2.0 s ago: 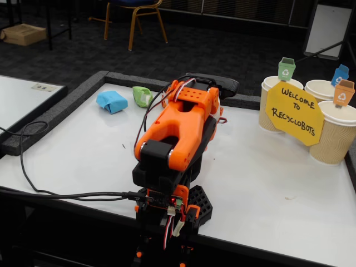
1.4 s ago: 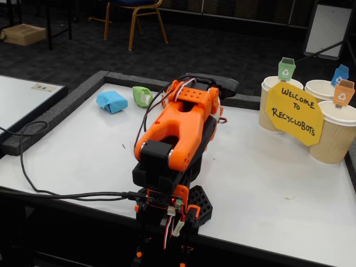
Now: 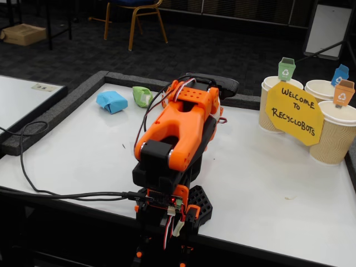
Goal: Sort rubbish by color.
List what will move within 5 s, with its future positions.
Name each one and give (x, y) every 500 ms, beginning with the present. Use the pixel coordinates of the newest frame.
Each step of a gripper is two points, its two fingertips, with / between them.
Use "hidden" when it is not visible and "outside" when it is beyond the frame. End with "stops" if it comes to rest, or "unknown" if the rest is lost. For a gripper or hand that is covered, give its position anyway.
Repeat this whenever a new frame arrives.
gripper: (206, 148)/(207, 144) (206, 148)/(207, 144) (206, 148)/(207, 144) (206, 148)/(207, 144) (204, 144)/(206, 140) (206, 120)/(207, 117) (204, 95)/(205, 90) (197, 70)/(198, 66) (199, 60)/(200, 56) (203, 60)/(204, 55) (203, 62)/(204, 57)

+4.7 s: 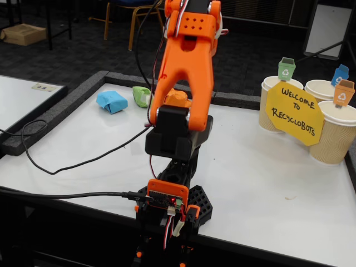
gripper: (204, 62)/(205, 57) (203, 63)/(204, 59) (206, 62)/(207, 58) (183, 68)/(183, 64) (158, 65)/(158, 61) (160, 50)/(160, 46) (172, 53)/(172, 49) (171, 67)/(171, 63) (169, 73)/(170, 69) (172, 90)/(172, 87) (176, 85)/(176, 82)

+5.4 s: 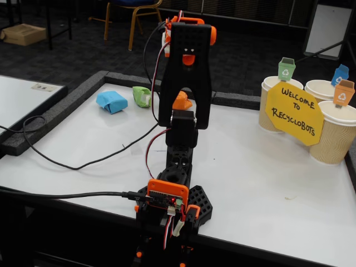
orange crumpled paper: (177, 100) (177, 100) (178, 99) (179, 98) (180, 98) (180, 98) (178, 93) (174, 69) hidden hidden hidden
gripper: (182, 86)/(183, 83) (176, 96)/(177, 84) (175, 108)/(176, 98) (175, 109)/(176, 101) (177, 107)/(177, 104) (177, 109)/(177, 106) (173, 105)/(173, 103) (170, 76)/(170, 74) (173, 67)/(173, 64) (176, 53)/(176, 50) (181, 59)/(181, 56)

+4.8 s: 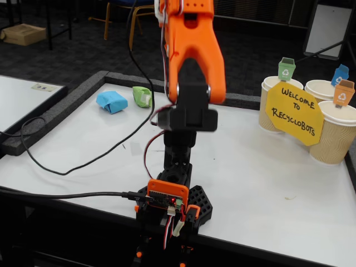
orange crumpled paper: hidden (209, 47) (217, 44) (236, 47) (260, 52) (269, 60) (264, 67) (259, 73) (261, 75) (266, 76) (273, 78)
gripper: (177, 57)/(178, 54) (187, 54)/(188, 51) (200, 54)/(200, 50) (222, 61)/(222, 58) (246, 64)/(246, 60) (255, 72)/(256, 69) (251, 71)/(252, 68) (244, 86)/(245, 82) (233, 93)/(233, 90) (241, 87)/(242, 84) (261, 90)/(262, 86)

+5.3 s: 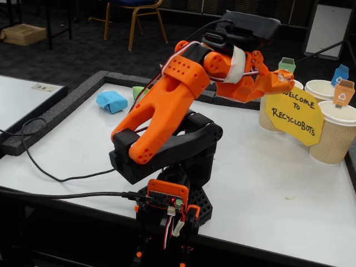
orange crumpled paper: (280, 81) (283, 75) (295, 77) (327, 76) (345, 79) (348, 80) (348, 80) hidden hidden hidden hidden
gripper: (265, 92)/(266, 88) (268, 86)/(269, 82) (278, 88)/(280, 85) (310, 85)/(312, 82) (332, 90)/(334, 87) (339, 89)/(341, 86) (342, 87)/(346, 81) (342, 88)/(348, 79) (336, 95)/(340, 89) (325, 71)/(325, 71) (274, 55)/(274, 55)

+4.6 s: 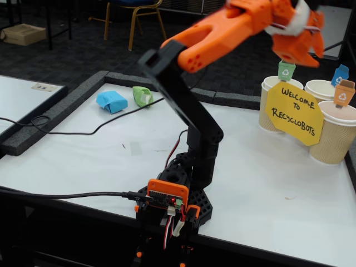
gripper: (318, 61)/(318, 61) (266, 56)/(266, 56) (236, 65)/(236, 65) (217, 67)/(217, 67) (211, 95)/(211, 95) (189, 95)/(189, 95) (155, 98)/(155, 98) (149, 97)/(149, 97) (147, 87)/(147, 87) (144, 74)/(144, 73) (139, 68)/(139, 68)

